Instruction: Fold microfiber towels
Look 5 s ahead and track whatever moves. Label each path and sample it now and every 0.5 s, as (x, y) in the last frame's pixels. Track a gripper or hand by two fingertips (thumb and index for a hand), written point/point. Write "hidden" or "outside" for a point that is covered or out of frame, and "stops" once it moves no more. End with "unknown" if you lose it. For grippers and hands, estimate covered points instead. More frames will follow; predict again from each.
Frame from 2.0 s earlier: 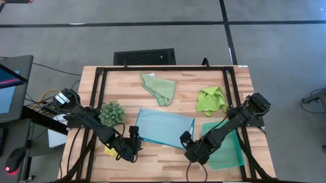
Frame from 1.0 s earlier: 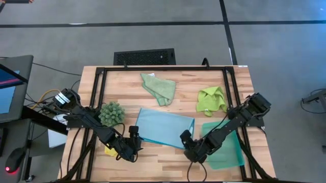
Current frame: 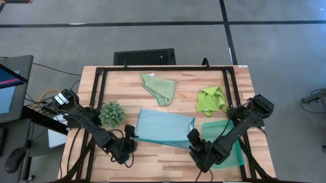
light blue microfiber towel: (165, 128) (167, 129) (169, 130) (171, 132) (172, 132) (172, 132) (171, 133) (172, 134) stops
robot's left gripper: (138, 137)/(137, 144) (137, 136)/(136, 143) (138, 139)/(137, 144) (140, 139)/(139, 141) (144, 140)/(144, 140) (144, 141)/(144, 141) (139, 144)/(139, 144) (145, 140)/(145, 140) (146, 151)/(146, 151) (149, 149)/(147, 154) (150, 150)/(150, 151)
robot's right gripper: (190, 141)/(190, 141) (195, 142)/(194, 142) (194, 141)/(194, 141) (197, 146)/(197, 146) (197, 146)/(197, 146) (198, 147)/(197, 147) (197, 148)/(197, 148) (200, 146)/(200, 146) (199, 147)/(199, 146) stops

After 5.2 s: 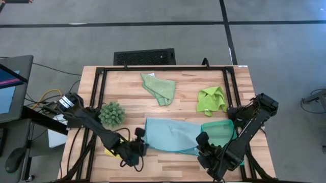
light blue microfiber towel: (173, 136) (169, 129) (167, 116) (168, 122) (167, 125) (167, 126) (166, 128) stops
translucent green tray: (223, 144) (223, 144) (223, 144) (223, 144) (226, 158) stops
robot's left gripper: (149, 144)/(149, 144) (142, 98)/(142, 98) (137, 92)/(137, 92) (138, 102)/(138, 102) (141, 121)/(141, 121) (140, 130)/(140, 130) (140, 132)/(140, 132) (140, 132)/(140, 132) (139, 139)/(139, 139) (139, 141)/(139, 142) (140, 139)/(140, 144)
robot's right gripper: (198, 147)/(198, 146) (196, 113)/(196, 113) (195, 90)/(195, 90) (196, 100)/(196, 100) (195, 118)/(195, 118) (195, 126)/(194, 125) (192, 125)/(192, 125) (188, 127)/(188, 126) (195, 136)/(195, 136) (195, 136)/(195, 136) (196, 140)/(196, 140)

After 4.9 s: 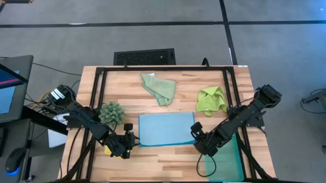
light blue microfiber towel: (167, 129) (167, 129) (167, 130) (168, 131) (167, 130) (168, 128) (168, 129) (167, 133) (164, 137) (163, 134) (163, 132)
robot's left gripper: (140, 140)/(140, 144) (141, 138)/(141, 143) (140, 135)/(140, 139) (143, 137)/(143, 141) (140, 140)/(140, 144) (134, 122)/(135, 126) (147, 129)/(148, 133) (145, 121)/(146, 125) (154, 132)/(155, 136) (154, 128)/(154, 131) (153, 128)/(153, 132)
robot's right gripper: (196, 140)/(196, 140) (195, 141)/(195, 141) (196, 143)/(195, 143) (197, 148)/(195, 145) (191, 143)/(190, 140) (187, 151)/(187, 151) (183, 142)/(183, 141) (174, 156)/(174, 155) (170, 153)/(170, 153) (177, 152)/(177, 152) (172, 159)/(172, 158)

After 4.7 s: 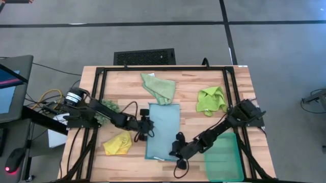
robot's left gripper: (153, 123)/(153, 126) (154, 139)/(153, 143) (154, 148)/(153, 152) (156, 154)/(155, 159) (152, 157)/(150, 161) (149, 155)/(148, 159) (150, 159)/(149, 163) (156, 157)/(155, 161) (156, 163)/(155, 167) (156, 163)/(154, 168) (156, 145)/(155, 150)
robot's right gripper: (169, 155)/(169, 154) (175, 161)/(174, 160) (180, 157)/(180, 157) (177, 158)/(177, 157) (177, 158)/(177, 157) (177, 158)/(177, 157) (177, 157)/(177, 157) (177, 157)/(177, 157) (175, 158)/(175, 158) (168, 159)/(168, 159) (168, 154)/(168, 153)

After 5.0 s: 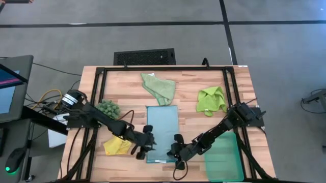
human hand: outside outside outside outside outside (263, 88)/(264, 92) (233, 34)/(236, 38) (225, 12)/(227, 16) outside outside outside
robot's left gripper: (156, 145)/(155, 150) (157, 162)/(157, 163) (157, 164)/(156, 165) (157, 152)/(156, 155) (159, 161)/(158, 164) (157, 163)/(157, 164) (158, 160)/(157, 160) (157, 159)/(156, 161) (158, 159)/(156, 164) (156, 159)/(156, 159) (152, 164)/(152, 165)
robot's right gripper: (168, 154)/(168, 153) (168, 154)/(168, 153) (168, 158)/(168, 158) stops

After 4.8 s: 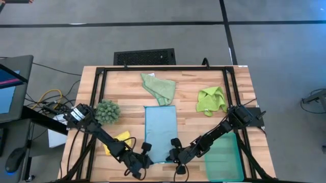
light blue microfiber towel: (161, 134) (161, 135) (161, 135) (162, 136) (163, 137) (163, 138) (165, 142) (167, 144) (167, 142) (167, 140) (169, 134)
robot's left gripper: (153, 163)/(153, 163) (150, 161)/(150, 161) (151, 165)/(151, 165) (155, 159)/(155, 159) (153, 152)/(153, 153) (154, 151)/(154, 151) (157, 152)/(157, 152) (157, 152)/(157, 152) (152, 139)/(152, 140) (151, 146)/(151, 146) (151, 142)/(151, 142)
robot's right gripper: (167, 159)/(167, 159) (168, 160)/(167, 160) (173, 163)/(172, 162) (179, 163)/(178, 162) (168, 169)/(165, 162) (167, 165)/(166, 162) (172, 167)/(172, 167) (170, 167)/(169, 165) (173, 172)/(170, 168) (171, 163)/(170, 157) (178, 152)/(178, 149)

